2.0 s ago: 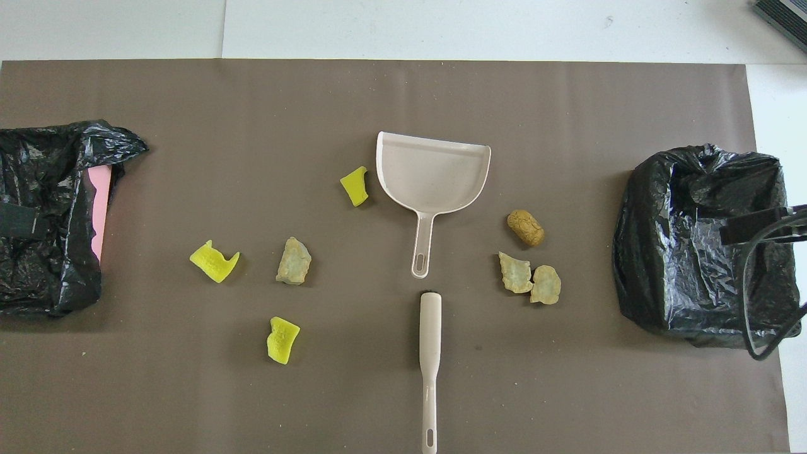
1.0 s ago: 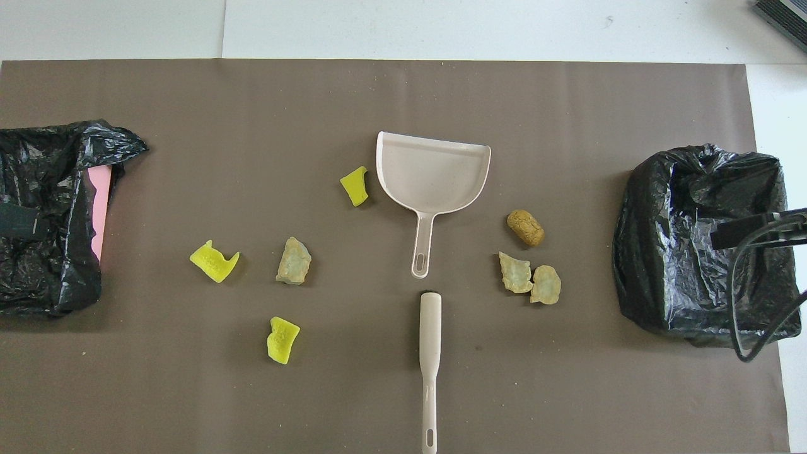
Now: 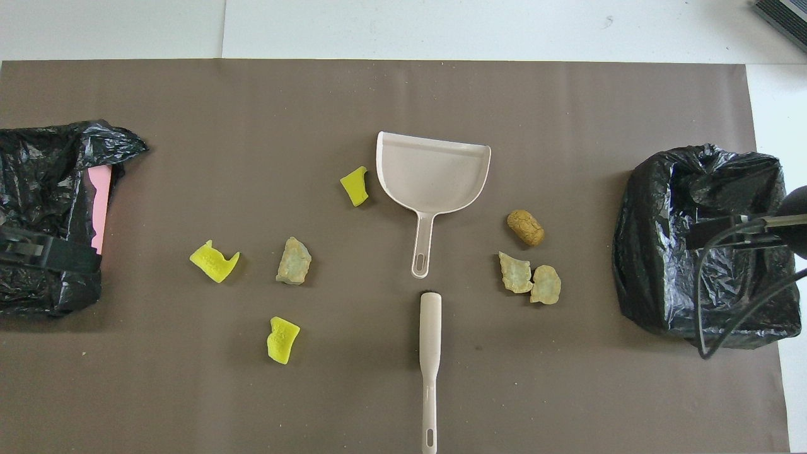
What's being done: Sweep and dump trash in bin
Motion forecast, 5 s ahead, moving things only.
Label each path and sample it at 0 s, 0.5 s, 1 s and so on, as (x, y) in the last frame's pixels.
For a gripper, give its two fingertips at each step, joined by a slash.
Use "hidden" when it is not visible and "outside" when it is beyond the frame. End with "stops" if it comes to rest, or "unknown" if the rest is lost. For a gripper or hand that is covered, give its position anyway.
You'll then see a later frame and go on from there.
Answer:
beige dustpan: (431, 183) (431, 183) (431, 183) (431, 183) (431, 183) (431, 183) (431, 183) (426, 182) (433, 164) (440, 189) (427, 223)
beige hand brush: (430, 370) (430, 370) (430, 370) (430, 370) (430, 370) (429, 369) (419, 362) (356, 336) (255, 298) (181, 269) (175, 276)
robot's left gripper: (93, 264)/(14, 252) (206, 321)/(137, 304) (341, 373)/(281, 361) (408, 414)/(355, 405) (452, 432)/(405, 424) (450, 426)/(410, 421) (423, 414)/(409, 413) (360, 398)/(345, 399) (260, 358)/(244, 359) (188, 315)/(172, 319) (183, 330)/(168, 334)
robot's right gripper: (761, 237)/(690, 240) (651, 204)/(590, 207) (537, 205)/(486, 201) (479, 220)/(431, 216) (453, 234)/(407, 231) (451, 247)/(405, 244) (440, 249)/(415, 247) (435, 247)/(419, 247) (505, 209)/(493, 218) (518, 204)/(513, 220) (498, 224)/(496, 240)

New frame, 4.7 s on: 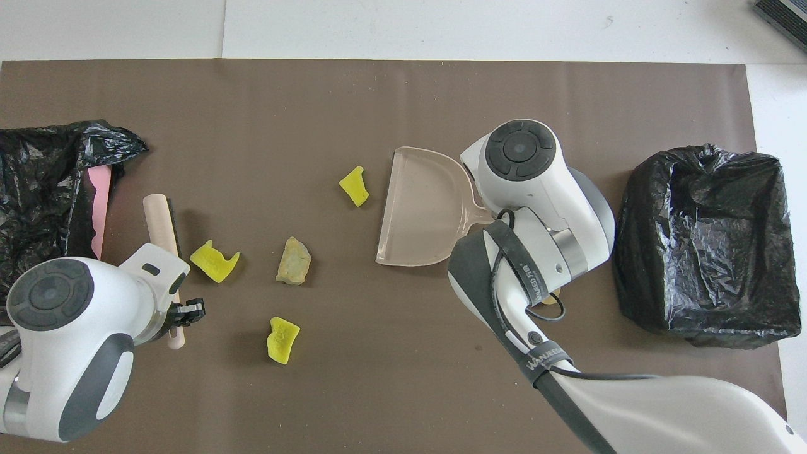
beige dustpan: (435, 209) (420, 234) (417, 230) (417, 230) (420, 234) (423, 239) (423, 241) (417, 233) (415, 245) (416, 253) (417, 259)
beige hand brush: (165, 267) (183, 283) (249, 302) (283, 299) (320, 294) (362, 262) (352, 280) (293, 343) (257, 392) (285, 371) (325, 341)
curved yellow scrap: (214, 262) (217, 262) (277, 278) (315, 283) (336, 287) (405, 248) (394, 260) (392, 249) (393, 265) (395, 275) (397, 283)
broad yellow scrap: (282, 339) (282, 339) (282, 339) hidden hidden hidden hidden hidden (282, 339) (304, 312) (335, 283)
striped croissant piece: (294, 261) (294, 261) (310, 266) (340, 265) (348, 267) (423, 233) (421, 230) (423, 221) (417, 230) (415, 236) (414, 241)
robot's left gripper: (182, 318)/(167, 322) (196, 333)/(181, 336) (258, 351)/(244, 353) (298, 348)/(285, 351) (338, 342)/(325, 345) (382, 309)/(369, 312) (373, 328)/(359, 331) (314, 392)/(299, 398) (285, 440)/(272, 451) (321, 422)/(309, 432) (348, 386)/(335, 391)
robot's right gripper: (511, 211)/(508, 227) (493, 234)/(491, 250) (492, 234)/(489, 249) (493, 234)/(490, 250) (494, 240)/(490, 255) (492, 250)/(489, 265) stops

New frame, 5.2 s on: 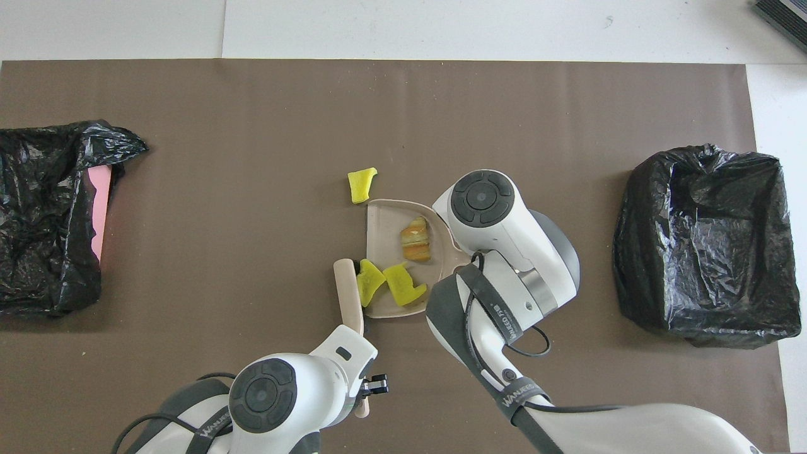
beige dustpan: (417, 259) (419, 256) (421, 243) (424, 234) (424, 232) (424, 232) (425, 230) (464, 199) (592, 169) (733, 200) (766, 246)
beige hand brush: (352, 335) (379, 318) (320, 267) (304, 227) (325, 224) (364, 249) (348, 259) (317, 294) (326, 355) (374, 409) (377, 412)
small yellow scrap: (362, 184) (362, 184) (362, 184) (362, 184) (373, 186) (405, 192) (411, 191) (455, 158) (580, 125) (708, 163) (727, 214)
curved yellow scrap: (403, 285) (422, 279) (422, 265) (424, 258) (424, 257) (424, 257) (424, 254) (464, 227) (587, 204) (727, 235) (770, 270)
broad yellow scrap: (369, 281) (402, 271) (403, 253) (406, 241) (406, 240) (406, 240) (406, 238) (446, 207) (567, 179) (704, 211) (740, 257)
striped croissant piece: (415, 240) (425, 236) (432, 226) (438, 218) (438, 217) (438, 217) (438, 215) (482, 185) (607, 158) (741, 188) (770, 221)
robot's left gripper: (371, 383)/(358, 386) (394, 368)/(380, 370) (325, 319)/(311, 319) (294, 266)/(281, 264) (321, 273)/(308, 269) (361, 303)/(348, 300) (353, 308)/(339, 306) (327, 349)/(312, 351) (338, 404)/(324, 408) outside outside
robot's right gripper: (491, 250)/(491, 265) (492, 249)/(492, 265) (497, 249)/(494, 264) (499, 248)/(494, 262) (499, 247)/(494, 262) (499, 247)/(494, 262) (499, 247)/(494, 262) (545, 222)/(538, 237) (693, 204)/(684, 221) outside outside

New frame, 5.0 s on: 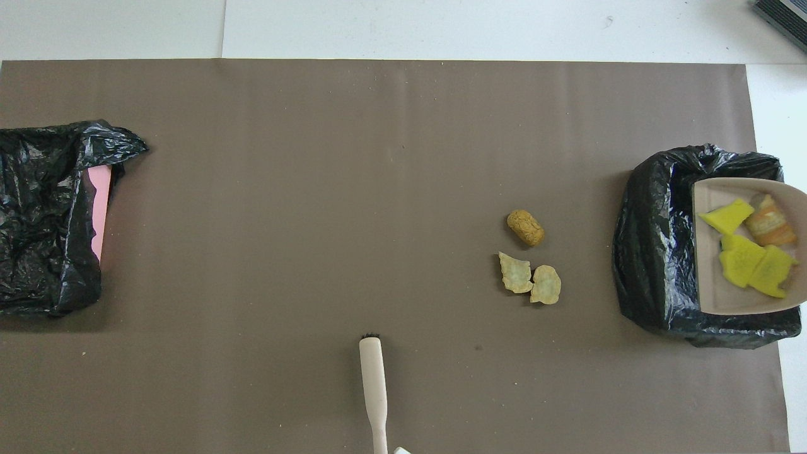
beige dustpan: (767, 247) (782, 261) (785, 261) (798, 250) (799, 259) (803, 256) (806, 259) (758, 259) (662, 230) (552, 186) (462, 161)
small yellow scrap: (728, 216) (736, 237) (721, 246) (708, 240) (706, 240) (705, 240) (709, 238) hidden hidden hidden (702, 242)
curved yellow scrap: (772, 271) (796, 281) (799, 279) (803, 270) (795, 278) (766, 294) (763, 302) hidden (770, 284) hidden (775, 281)
broad yellow scrap: (741, 259) (762, 277) (765, 277) (773, 267) (758, 278) (737, 284) (735, 286) hidden (741, 281) hidden (739, 279)
striped croissant piece: (770, 222) (782, 233) (765, 235) (765, 224) (747, 234) (736, 236) (737, 236) hidden hidden hidden (743, 235)
robot's left gripper: outside outside outside (378, 390)/(326, 397) (312, 300)/(252, 298) (230, 247)/(163, 241) (106, 239)/(25, 231) (79, 225)/outside (66, 227)/outside (74, 235)/outside (69, 235)/outside
robot's right gripper: outside outside outside outside outside outside outside outside (792, 242)/(786, 264) (633, 242)/(617, 257) (498, 242)/(480, 246)

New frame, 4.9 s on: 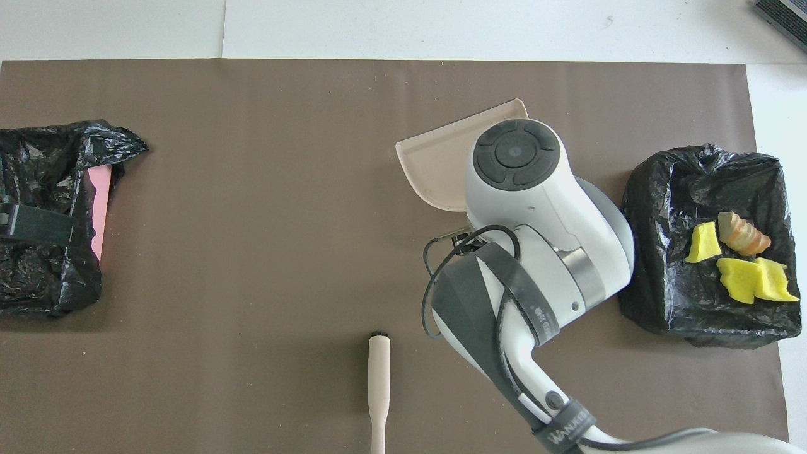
beige dustpan: (469, 161) (416, 163) (387, 168) (379, 171) (378, 172) (378, 172) (378, 172) (378, 172) (378, 172) (375, 168) (371, 160)
beige hand brush: (380, 410) (380, 410) (380, 410) (380, 410) (380, 410) (380, 410) (380, 410) (380, 410) (382, 410) (468, 360) (551, 311)
robot's left gripper: (72, 236)/outside (57, 234)/outside (58, 235)/outside (57, 243)/outside (56, 251)/outside (97, 225)/(17, 218) (263, 216)/(202, 201) (362, 220)/(313, 209) (383, 227)/(336, 219) (380, 228)/(347, 224) (363, 213)/(348, 210)
robot's right gripper: (509, 244)/(492, 250) (417, 234)/(400, 234) (380, 236)/(365, 234) (379, 235)/(351, 231) (409, 286)/(353, 285) (409, 399)/(353, 404) (404, 452)/outside (401, 453)/outside (393, 452)/(379, 453) (453, 427)/(439, 429) (564, 352)/(549, 353)

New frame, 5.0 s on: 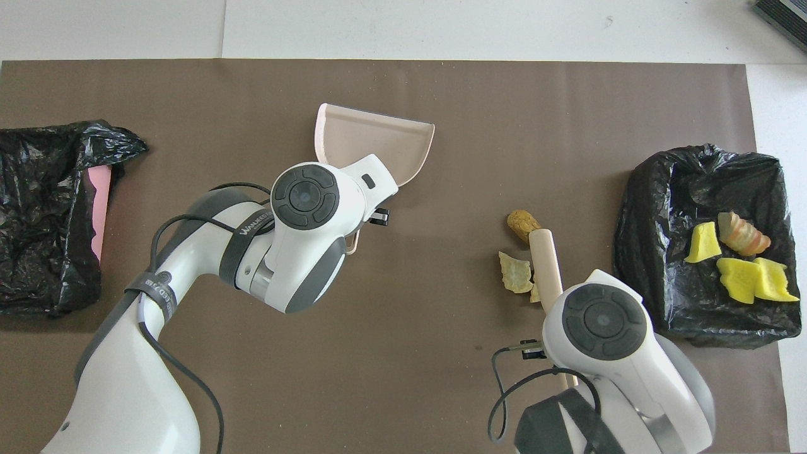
beige dustpan: (371, 159) (374, 188) (388, 226) (400, 253) (403, 275) (400, 276) (397, 272) (394, 268) (392, 266) (377, 255) (328, 223)
beige hand brush: (554, 309) (590, 282) (576, 291) (545, 301) (489, 313) (455, 320) (541, 246) (512, 253) (456, 278) (460, 282) (453, 315)
brown nugget: (525, 227) (525, 227) (521, 227) (508, 226) (489, 224) (487, 223) (487, 223) (463, 233) (409, 242) (377, 233) (329, 199)
pale angular chip: (514, 272) (514, 272) (510, 272) (494, 269) (457, 268) (413, 278) (406, 275) (403, 271) (389, 273) (367, 263) (319, 231)
pale rounded chip: (545, 285) (545, 285) (539, 286) (515, 291) (460, 300) (422, 308) (425, 303) (425, 298) (412, 297) (392, 287) (344, 257)
robot's left gripper: (363, 213)/(348, 210) (332, 232)/(319, 221) (334, 258)/(328, 244) (343, 282)/(339, 266) (342, 296)/(339, 281) (340, 298)/(337, 283) (336, 298)/(332, 283) (333, 299)/(327, 285) (333, 299)/(327, 285) (317, 288)/(311, 274) (239, 250)/(234, 234)
robot's right gripper: (566, 350)/(551, 352) (606, 319)/(592, 320) (598, 325)/(585, 327) (575, 330)/(562, 332) (502, 348)/(490, 349) (460, 359)/(447, 360) (561, 278)/(548, 282) (537, 278)/(525, 284) (458, 319)/(446, 323) (473, 314)/(460, 316) (459, 371)/(444, 371)

